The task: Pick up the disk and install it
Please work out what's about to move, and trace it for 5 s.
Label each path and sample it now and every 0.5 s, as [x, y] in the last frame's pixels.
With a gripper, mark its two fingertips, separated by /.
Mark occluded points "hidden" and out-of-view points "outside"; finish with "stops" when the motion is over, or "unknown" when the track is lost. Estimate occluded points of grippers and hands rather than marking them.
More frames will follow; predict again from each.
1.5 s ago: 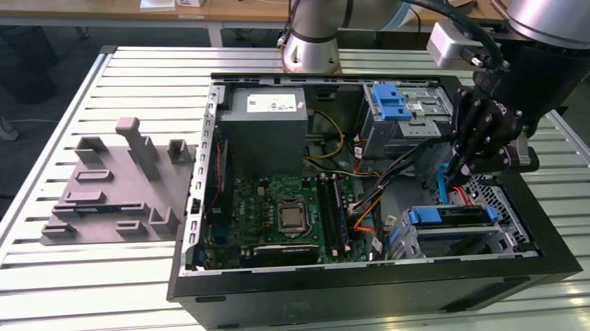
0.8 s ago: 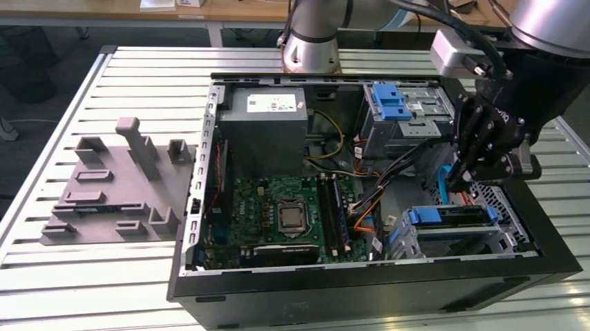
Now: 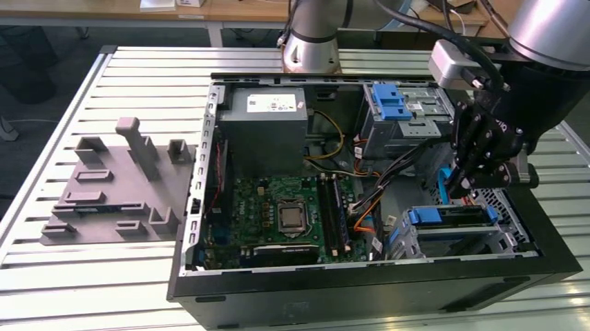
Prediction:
gripper: [455, 188]/[457, 192] [456, 189]/[458, 192] [459, 190]/[461, 194] [459, 195]/[461, 199] [459, 200]/[461, 205] stops

